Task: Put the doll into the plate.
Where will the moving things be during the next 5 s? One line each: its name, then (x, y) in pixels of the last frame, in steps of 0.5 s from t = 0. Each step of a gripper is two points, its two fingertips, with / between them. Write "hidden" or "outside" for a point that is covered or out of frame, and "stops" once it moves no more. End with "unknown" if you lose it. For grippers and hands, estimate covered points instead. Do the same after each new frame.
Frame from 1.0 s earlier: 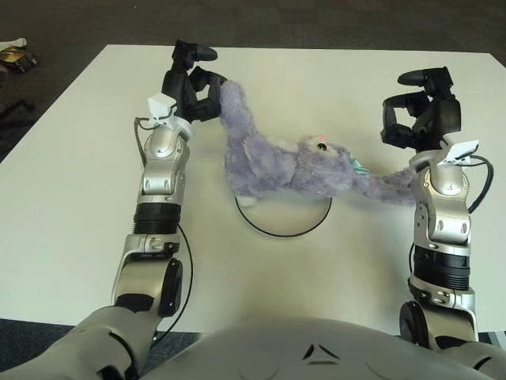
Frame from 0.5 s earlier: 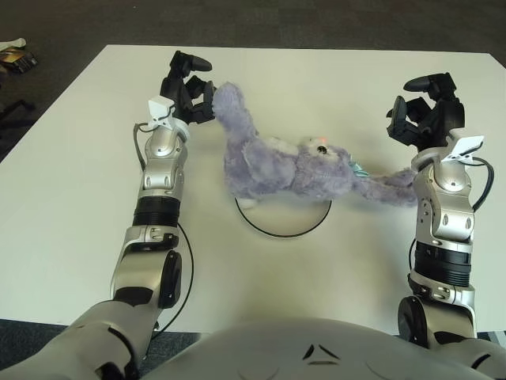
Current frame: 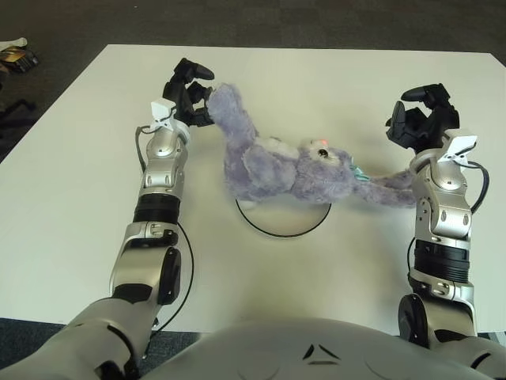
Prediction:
left gripper: (210, 88)/(213, 77) (209, 91)/(213, 81) (208, 94)/(213, 85) (210, 106)/(215, 96) (215, 122)/(217, 110) (217, 130)/(220, 116) (219, 134)/(222, 118) stops
right gripper: (398, 101)/(401, 97) (396, 106)/(398, 102) (394, 111)/(395, 107) (384, 120)/(385, 116) (372, 136)/(373, 132) (369, 137)/(371, 133) (368, 139)/(370, 134) (369, 140)/(372, 135) (369, 138)/(372, 131) stops

